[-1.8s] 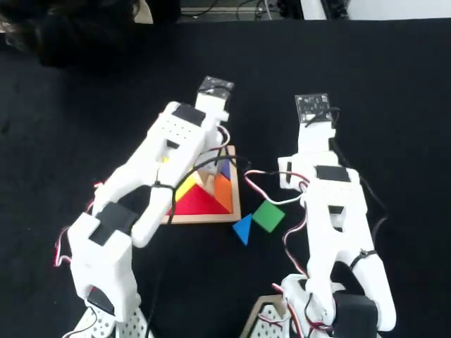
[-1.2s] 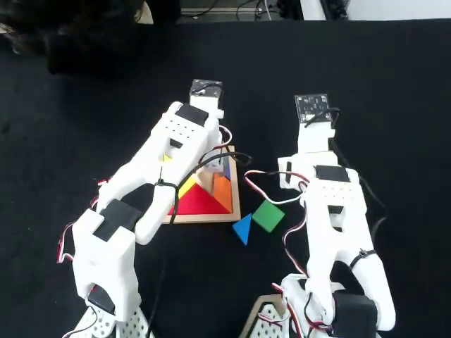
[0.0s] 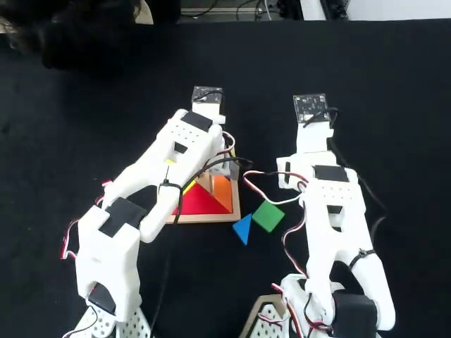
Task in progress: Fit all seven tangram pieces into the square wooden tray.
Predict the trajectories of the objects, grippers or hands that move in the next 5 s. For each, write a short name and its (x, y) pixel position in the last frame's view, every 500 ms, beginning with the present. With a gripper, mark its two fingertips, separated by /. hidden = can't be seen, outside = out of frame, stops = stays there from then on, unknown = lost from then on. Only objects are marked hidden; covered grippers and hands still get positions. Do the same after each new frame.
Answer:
green square piece: (268, 216) (268, 216) (268, 216) hidden hidden hidden hidden hidden hidden hidden (200, 170)
left gripper: (235, 162)/(230, 167) (241, 166)/(236, 170) (247, 170)/(242, 173) (203, 170)/(198, 175) (158, 171)/(154, 177) (123, 174)/(120, 181) (129, 189)/(126, 196) stops
right gripper: (297, 181)/(304, 181) (297, 181)/(304, 181) (297, 181)/(304, 181) (285, 196)/(298, 190) (274, 211)/(291, 199) (264, 223)/(285, 206) (260, 224)/(279, 208) (264, 218)/(282, 202) (240, 204)/(258, 188) (209, 187)/(227, 172) (191, 177)/(208, 162)

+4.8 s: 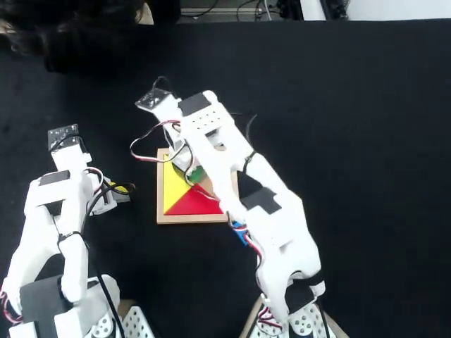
right gripper: (191, 177)/(208, 162) (191, 177)/(208, 162) (192, 177)/(209, 162) (185, 161)/(202, 147) (184, 158)/(199, 146) (195, 155)/(209, 142) (261, 232)/(270, 213) (250, 233)/(261, 218) (239, 235)/(253, 222) (238, 233)/(251, 220) (237, 230)/(248, 219)

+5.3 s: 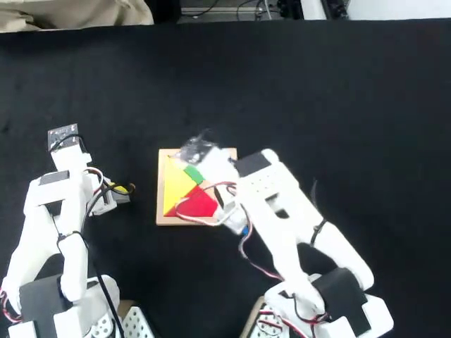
small blue triangle piece: (242, 223) hidden hidden (195, 198) (195, 198) hidden hidden (197, 193) stops
left gripper: (130, 192)/(128, 199) (130, 192)/(128, 199) (130, 192)/(128, 199) (136, 188)/(134, 195) (152, 223)/(147, 227) (174, 240)/(167, 243) (199, 228)/(192, 231) (195, 224)/(188, 226) (181, 192)/(175, 193) (179, 190)/(173, 189) (185, 199)/(178, 198)
right gripper: (237, 229)/(247, 218) (208, 209)/(214, 197) (189, 196)/(194, 182) (220, 159)/(230, 145) (273, 150)/(286, 141) (296, 167)/(309, 163) (299, 180)/(310, 178) (300, 184)/(311, 182) stops

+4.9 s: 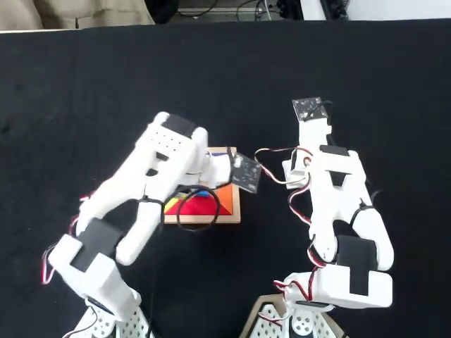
small blue triangle piece: (198, 191) (199, 192) (199, 191) (195, 182) (192, 177) (190, 173) (189, 169) hidden hidden hidden hidden
left gripper: (182, 196)/(175, 196) (192, 203)/(186, 200) (193, 197)/(186, 195) (191, 190)/(184, 187) (187, 184)/(180, 181) (181, 178)/(174, 176) (175, 173)/(168, 170) (179, 177)/(172, 175) (189, 184)/(182, 182) (195, 176)/(188, 174) (195, 168)/(187, 167)

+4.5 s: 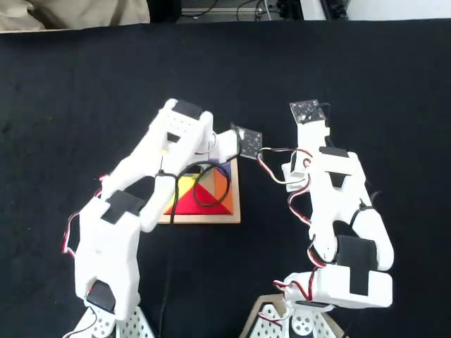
left gripper: (195, 176)/(188, 174) (195, 168)/(187, 167) (179, 159)/(171, 158) (170, 152)/(163, 154) (160, 146)/(155, 149) (165, 153)/(160, 157) (157, 148)/(152, 151) (108, 154)/(90, 144) (51, 165)/(15, 138) (76, 166)/(67, 170) (118, 181)/(111, 188)
right gripper: (300, 186)/(311, 184) (300, 186)/(311, 184) (300, 186)/(311, 184) (276, 175)/(286, 172) (253, 164)/(262, 159) (241, 160)/(249, 156) (237, 159)/(245, 155) (264, 161)/(272, 158) (298, 164)/(306, 163) (301, 161)/(308, 160) (286, 186)/(293, 185)

